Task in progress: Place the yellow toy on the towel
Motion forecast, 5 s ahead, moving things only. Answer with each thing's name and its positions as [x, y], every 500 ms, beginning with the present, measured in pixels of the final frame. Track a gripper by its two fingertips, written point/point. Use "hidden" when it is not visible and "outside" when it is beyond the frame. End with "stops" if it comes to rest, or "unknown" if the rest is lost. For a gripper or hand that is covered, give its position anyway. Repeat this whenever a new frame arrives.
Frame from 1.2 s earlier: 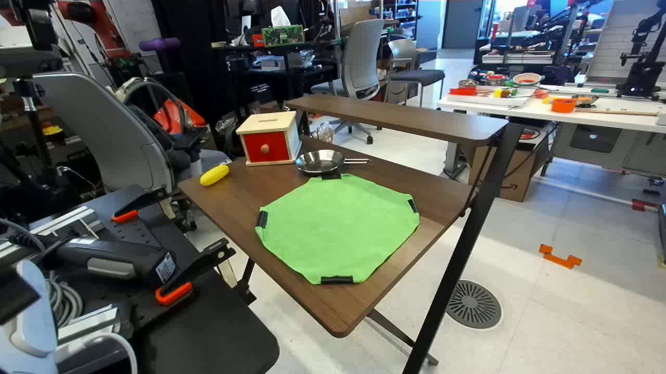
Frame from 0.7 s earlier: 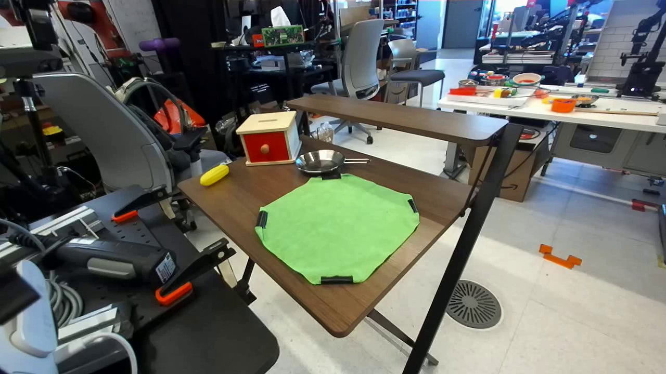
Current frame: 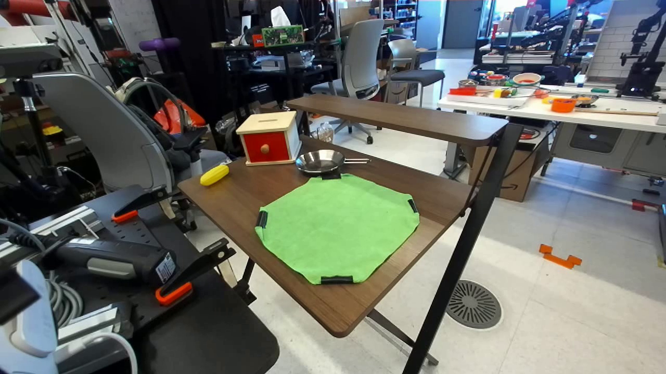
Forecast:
yellow toy: [214, 175] [214, 175] [214, 175] [214, 175] [214, 174] [213, 167] [223, 148] [240, 118] [267, 107] [307, 122] [348, 137]
gripper: [118, 45]/[111, 49] [178, 89]/[166, 89] [196, 136]/[182, 133] [214, 160]/[200, 158] [217, 173]/[206, 171] [217, 171]/[213, 171] [216, 153]/[212, 153] [224, 125]/[222, 123] [277, 99]/[277, 94] [322, 113]/[325, 107] [348, 141]/[353, 136]

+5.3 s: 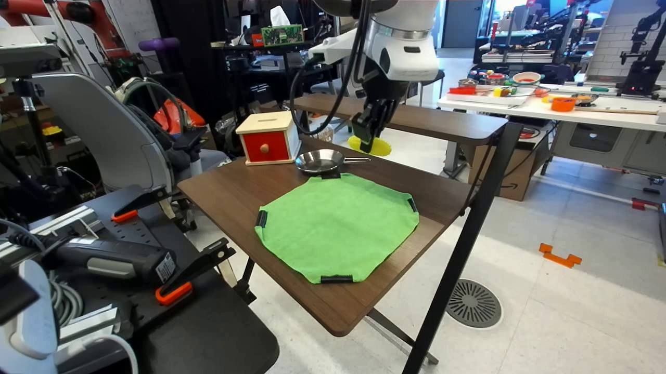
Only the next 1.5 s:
yellow toy: [369, 145] [394, 170] [405, 192] [403, 204]
gripper: [365, 152]/[370, 147] [387, 175]/[394, 171] [397, 198]/[406, 195] [396, 204]/[416, 198]

